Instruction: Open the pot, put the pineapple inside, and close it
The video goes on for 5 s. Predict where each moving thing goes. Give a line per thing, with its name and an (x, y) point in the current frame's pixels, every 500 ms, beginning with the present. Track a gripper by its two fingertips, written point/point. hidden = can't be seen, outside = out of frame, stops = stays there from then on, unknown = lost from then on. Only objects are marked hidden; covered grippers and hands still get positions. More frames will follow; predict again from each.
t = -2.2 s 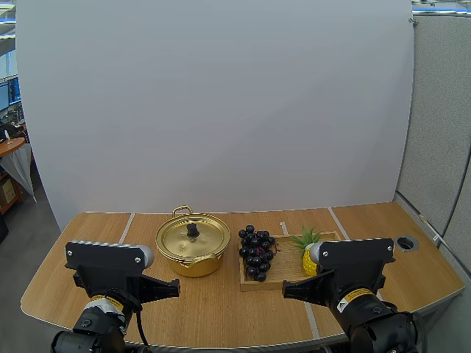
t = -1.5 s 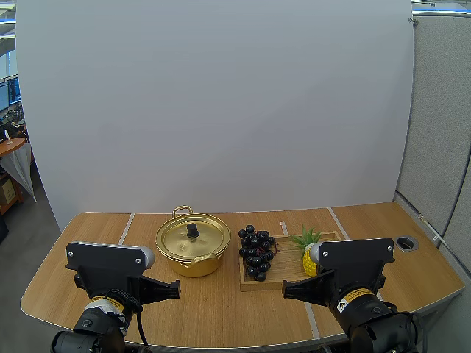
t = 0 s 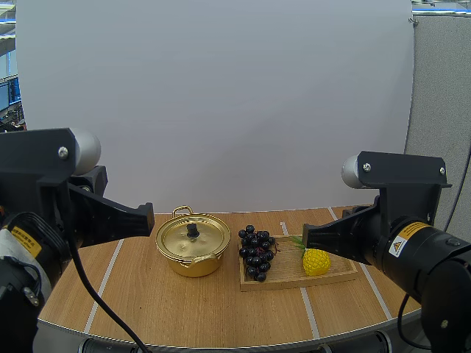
gold pot lid with black knob: (193, 236) (193, 236) (193, 236) (193, 236) (193, 236) (193, 236) (192, 230) (189, 198) (186, 165) (170, 59) (161, 0)
robot's left gripper: (103, 165)/(103, 165) (136, 171)/(136, 171) (157, 191)/(161, 192) (145, 194)/(179, 206) (172, 184)/(199, 203) (183, 200)/(205, 216) (185, 212)/(206, 226) (193, 217)/(202, 223) (188, 138)/(197, 144) outside outside
robot's right gripper: (350, 211)/(350, 211) (346, 222)/(346, 222) (326, 228)/(341, 227) (312, 225)/(353, 223) (312, 225)/(353, 223) (312, 225)/(353, 223) (312, 225)/(354, 223) (312, 225)/(354, 223) (312, 225)/(354, 223) (312, 225)/(354, 223) (318, 226)/(359, 224)

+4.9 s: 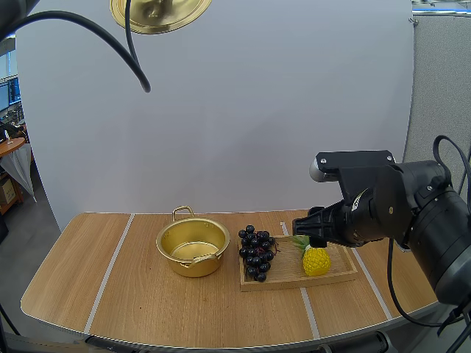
yellow toy pineapple: (313, 254) (313, 254) (313, 254) (313, 254) (313, 254) (313, 254) (314, 238) (316, 218) (293, 188) (237, 174) (204, 204)
robot's right gripper: (316, 225)/(357, 223) (309, 229)/(346, 227) (306, 233)/(341, 231) (303, 235)/(337, 234) (301, 245)/(335, 243) (302, 255)/(334, 254) (300, 264)/(331, 262) (302, 259)/(330, 257) (288, 181)/(317, 175) (216, 178)/(245, 166) (192, 207)/(217, 197)

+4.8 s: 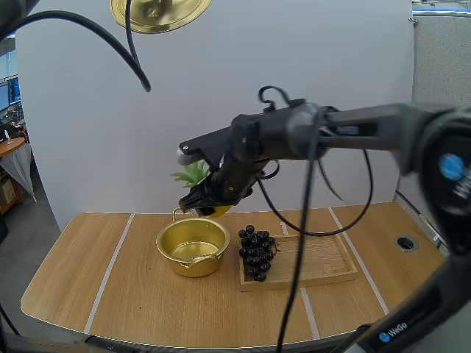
gold pot lid with black knob: (161, 0) (161, 0) (161, 0) (161, 0) (161, 0) (161, 0) (161, 0) (161, 0) (161, 3) (162, 19) (163, 35)
yellow toy pineapple: (207, 193) (201, 221) (197, 240) (197, 244) stops
robot's right gripper: (201, 198)/(228, 186) (186, 225)/(210, 216) (186, 248)/(209, 239) (181, 251)/(208, 241) (177, 214)/(206, 204) (188, 167)/(226, 158) (244, 221)/(285, 204) (273, 259)/(314, 236) (304, 259)/(304, 259) stops

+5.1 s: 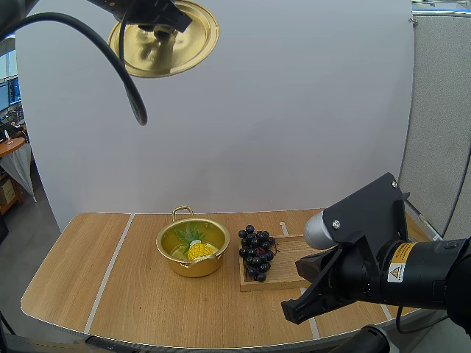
gold pot lid with black knob: (163, 38) (168, 134) (177, 206) (187, 227) (190, 234) stops
robot's left gripper: outside (166, 66)/(178, 74) (179, 177)/(188, 184) (194, 204)/(201, 210) (196, 214)/(203, 220) (193, 219)/(200, 223) (194, 219)/(201, 224) (191, 220)/(210, 232) (190, 171)/(210, 189) (179, 119)/(208, 148) (156, 102)/(201, 137)

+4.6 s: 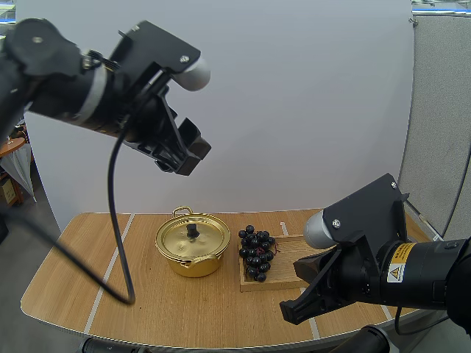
robot's left gripper: (175, 112)/(207, 142) (154, 110)/(200, 147) (161, 178)/(181, 193) (171, 231)/(171, 231) (149, 185)/(150, 185) (137, 200)/(138, 200) (136, 218)/(136, 218) (135, 217)/(135, 217) (141, 251)/(141, 251) stops
robot's right gripper: (302, 260)/(302, 260) (302, 260)/(302, 260) (305, 256)/(305, 256) (313, 202)/(313, 202) (333, 160)/(333, 160) (319, 223)/(319, 223) (323, 240)/(323, 240) (325, 247)/(325, 247) (323, 261)/(323, 261) stops

